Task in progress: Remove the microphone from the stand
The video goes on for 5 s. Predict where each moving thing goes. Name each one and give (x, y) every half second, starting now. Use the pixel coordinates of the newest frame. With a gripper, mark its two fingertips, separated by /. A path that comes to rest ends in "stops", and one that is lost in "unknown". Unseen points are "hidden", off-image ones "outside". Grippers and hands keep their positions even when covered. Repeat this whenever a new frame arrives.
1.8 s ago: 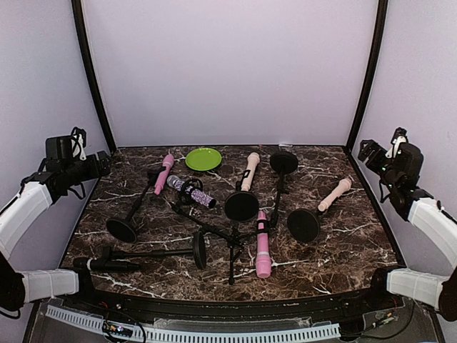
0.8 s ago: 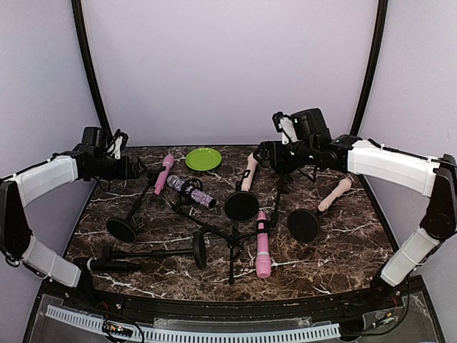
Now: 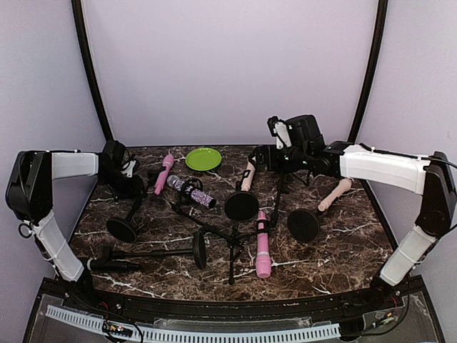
pink microphone: (164, 174) (164, 174) (161, 169) (150, 137) (156, 119) (178, 107) (199, 105) (209, 107) (213, 107) stops
black round-base microphone stand: (131, 212) (131, 212) (131, 209) (127, 188) (133, 178) (151, 175) (169, 178) (177, 181) (180, 182) stops
robot's left gripper: (137, 197)/(147, 196) (142, 197)/(148, 196) (142, 192)/(144, 192) (133, 169)/(135, 169) (131, 158)/(134, 158) (161, 152)/(164, 153) (177, 153)/(180, 154) (185, 154)/(188, 155) (189, 156)/(191, 157) stops
robot's right gripper: (249, 159)/(273, 157) (247, 164)/(270, 161) (248, 164)/(271, 162) (245, 154)/(269, 154) (245, 141)/(268, 143) (229, 124)/(247, 127) (205, 116)/(219, 119) (193, 119)/(206, 124) (197, 116)/(205, 119) (196, 113)/(206, 117) (198, 110)/(211, 116)

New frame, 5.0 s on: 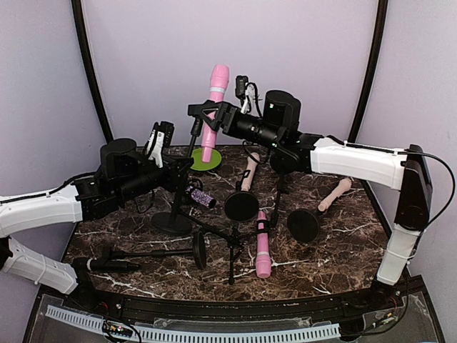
pink microphone: (215, 111) (215, 114) (221, 119) (221, 113) (224, 109) (221, 103) (204, 82) (182, 57) (177, 47) (183, 45) (190, 49)
black round-base microphone stand: (181, 184) (180, 186) (192, 186) (191, 184) (193, 179) (191, 173) (180, 157) (168, 136) (168, 132) (173, 134) (178, 140)
robot's left gripper: (189, 159)/(192, 160) (189, 161)/(192, 162) (177, 160)/(197, 169) (176, 185)/(198, 194) (183, 193)/(194, 197) (189, 195)/(192, 198) (183, 177)/(187, 180) (166, 147)/(170, 148) (172, 149)/(174, 151) (180, 155)/(181, 157) (186, 161)/(187, 164)
robot's right gripper: (198, 110)/(211, 115) (201, 111)/(209, 114) (205, 118)/(213, 121) (205, 111)/(213, 113) (207, 104)/(214, 107) (210, 104)/(217, 106) (217, 79)/(235, 86) (242, 100)/(258, 106) (213, 127)/(222, 127) (186, 124)/(191, 122) (175, 130)/(177, 128)

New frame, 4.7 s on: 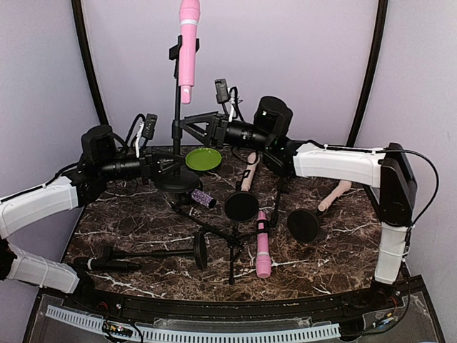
pink microphone: (188, 47) (191, 50) (191, 52) (194, 55) (191, 53) (187, 49) (175, 45) (174, 56) (176, 59) (178, 61) (180, 56)
black round-base microphone stand: (177, 137) (179, 141) (179, 140) (180, 140) (178, 140) (176, 141) (166, 135) (163, 137) (163, 138) (164, 140) (169, 141)
robot's left gripper: (184, 158)/(184, 160) (186, 162)/(187, 164) (185, 161)/(187, 163) (183, 159)/(185, 161) (183, 161)/(185, 163) (188, 163)/(188, 166) (172, 151)/(174, 153) (167, 157)/(170, 158) (167, 158)/(171, 159) stops
robot's right gripper: (181, 125)/(185, 122) (175, 131)/(177, 129) (174, 129)/(177, 128) (175, 129)/(180, 129) (175, 130)/(180, 129) (176, 132)/(177, 129) (189, 140)/(201, 136) (175, 131)/(192, 130) (166, 134)/(178, 134) (161, 134)/(169, 134) (163, 134)/(168, 134)

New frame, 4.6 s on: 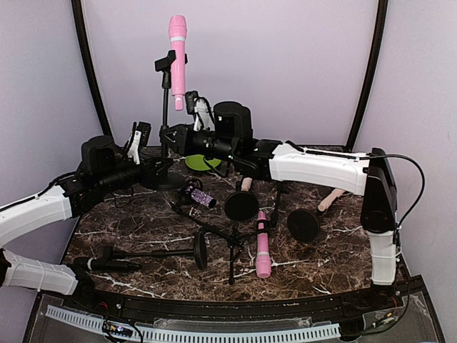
pink microphone: (178, 61) (181, 55) (183, 50) (182, 52) (180, 58) (178, 63) (182, 65) (181, 66) (182, 65) (185, 54) (185, 50)
black round-base microphone stand: (164, 140) (169, 141) (174, 143) (172, 142) (168, 142) (164, 141) (166, 143) (166, 143) (167, 144) (175, 144) (177, 146)
robot's left gripper: (169, 160)/(172, 161) (171, 160)/(175, 162) (182, 161)/(184, 163) (175, 154)/(177, 156) (165, 161)/(169, 162) (167, 160)/(170, 161) (169, 162)/(173, 163) (170, 163)/(173, 164) (170, 163)/(174, 164) (182, 164)/(184, 166) (184, 166)/(185, 169)
robot's right gripper: (161, 134)/(168, 134) (164, 135)/(169, 134) (173, 134)/(174, 132) (183, 137)/(186, 135) (179, 135)/(190, 134) (167, 131)/(177, 131) (162, 135)/(171, 134) (162, 135)/(168, 135) (165, 135)/(169, 135) (173, 134)/(174, 133) (175, 137)/(176, 134)

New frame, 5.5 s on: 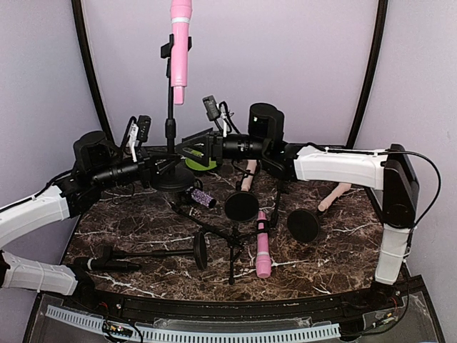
pink microphone: (180, 46) (181, 74) (183, 79) (184, 80) (184, 79) (183, 70) (180, 80) (179, 81) (208, 92) (214, 97) (220, 102)
black round-base microphone stand: (171, 136) (165, 142) (166, 145) (166, 145) (166, 145) (171, 145) (175, 152) (173, 149) (187, 162) (191, 166) (191, 165)
robot's left gripper: (177, 155)/(179, 158) (168, 161)/(171, 162) (168, 163)/(172, 164) (169, 163)/(172, 164) (170, 163)/(173, 165) (178, 161)/(181, 162) (182, 161)/(183, 164) (179, 157)/(181, 160) (192, 171)/(193, 174) stops
robot's right gripper: (177, 149)/(184, 143) (174, 142)/(188, 142) (164, 140)/(177, 142) (163, 136)/(172, 137) (164, 137)/(169, 137) (170, 134)/(173, 132) (173, 134)/(174, 131) (193, 146)/(198, 139) (213, 112)/(217, 102) (214, 109)/(209, 98) (224, 115)/(223, 105)

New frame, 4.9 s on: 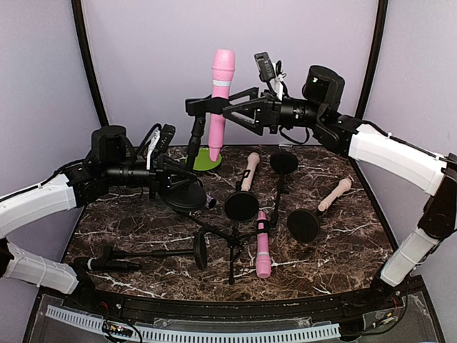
pink microphone: (220, 101) (221, 103) (223, 106) (217, 112) (187, 143) (178, 157) (175, 164) (172, 172) (170, 176) (163, 177) (151, 176)
black round-base microphone stand: (191, 164) (191, 166) (192, 168) (187, 170) (166, 196) (162, 206) (163, 212) (163, 218) (164, 221) stops
robot's left gripper: (194, 173)/(195, 177) (195, 177)/(195, 181) (196, 179)/(197, 182) (190, 177)/(191, 181) (167, 200)/(170, 203) (159, 208)/(163, 211) (155, 208)/(167, 214) (145, 206)/(160, 213) (127, 179)/(144, 185) (131, 159)/(145, 165) (132, 163)/(144, 173)
robot's right gripper: (223, 114)/(222, 105) (213, 120)/(216, 108) (215, 115)/(213, 106) (203, 115)/(204, 110) (173, 150)/(177, 144) (163, 166)/(168, 160) (161, 173)/(166, 166) (163, 179)/(168, 171) (163, 185)/(168, 177) (161, 187)/(166, 178) (161, 196)/(171, 181)

